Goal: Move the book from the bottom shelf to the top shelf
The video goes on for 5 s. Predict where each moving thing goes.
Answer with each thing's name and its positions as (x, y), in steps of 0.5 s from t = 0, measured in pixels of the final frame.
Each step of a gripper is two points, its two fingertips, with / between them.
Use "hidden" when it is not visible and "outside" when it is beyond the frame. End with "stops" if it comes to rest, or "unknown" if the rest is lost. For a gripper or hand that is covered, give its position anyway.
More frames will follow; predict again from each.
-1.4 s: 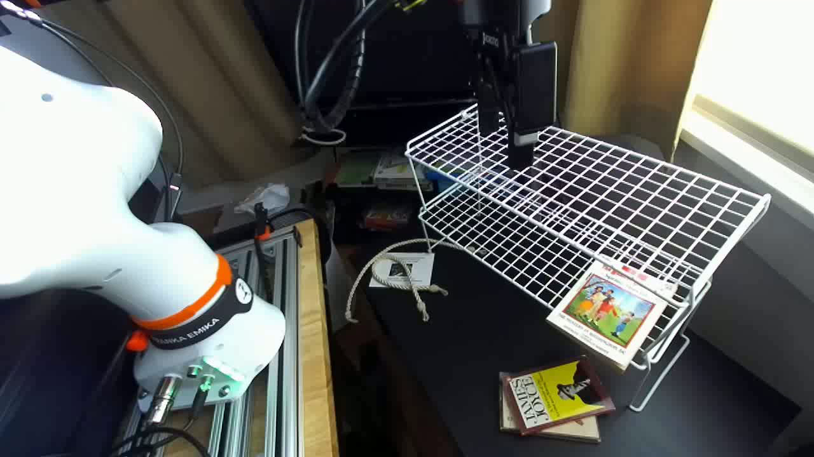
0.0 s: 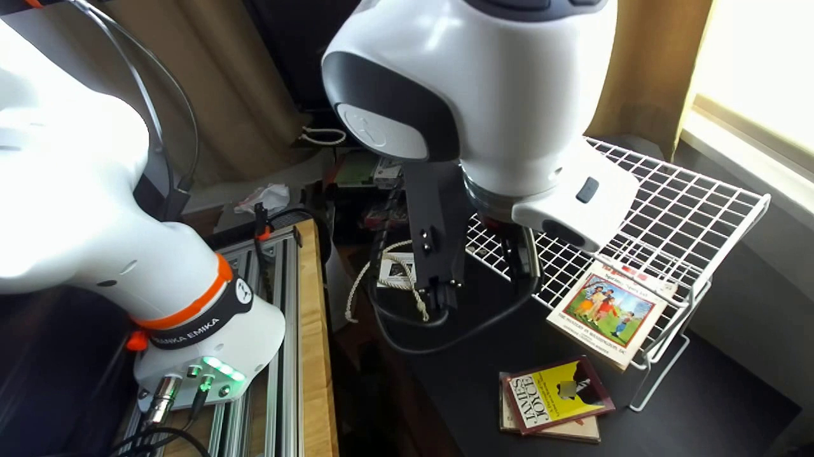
gripper: (518, 279)/(502, 220) (511, 279)/(495, 222) (514, 274)/(498, 217) (510, 280)/(497, 222) (500, 323)/(498, 263) (514, 333)/(519, 277) (517, 343)/(525, 292) (522, 347)/(530, 297) (534, 349)/(544, 302) (546, 347)/(557, 303) (559, 343)/(571, 301)

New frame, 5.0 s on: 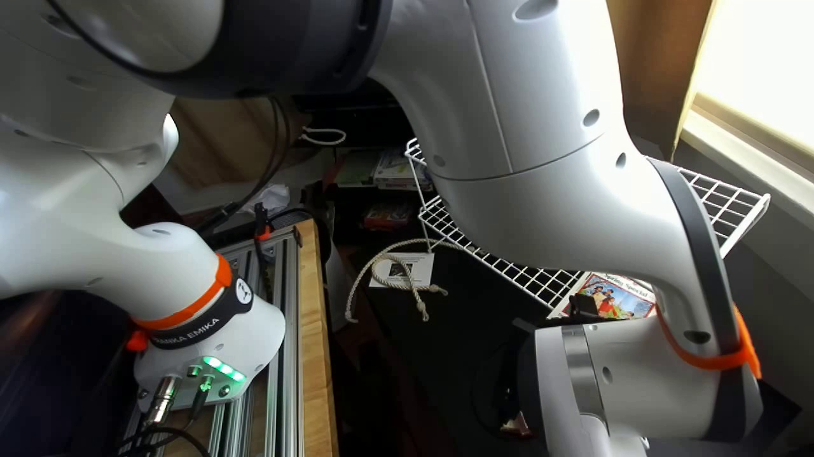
illustrated children's book: (612, 311) (611, 313) (610, 315) (608, 317) (599, 324) (591, 331) (569, 332) (535, 328) (500, 324) (460, 318) (478, 286)
gripper: (559, 343)/(571, 301) (568, 331)/(574, 313) (571, 329)/(573, 324) (566, 337)/(568, 332) (549, 358)/(551, 352) (542, 362)/(543, 355) (539, 348)/(539, 341) (501, 355)/(501, 348) (464, 345)/(463, 338) (433, 346)/(432, 339) (424, 339)/(422, 332)

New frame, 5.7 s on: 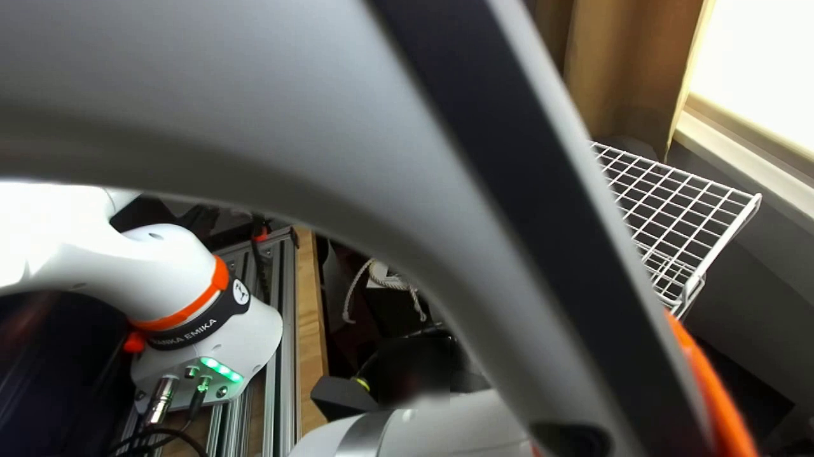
illustrated children's book: hidden hidden (566, 179) (579, 179) hidden (599, 190) (598, 189) (601, 187) (609, 182) stops
gripper: (447, 290)/(444, 284) (495, 239)/(493, 232) (530, 209)/(530, 202) (544, 209)/(545, 202) (553, 204)/(557, 182) (556, 212)/(572, 160) (556, 221)/(581, 168) (544, 230)/(576, 181) (545, 232)/(577, 181) (558, 257)/(583, 201) (576, 256)/(585, 199)

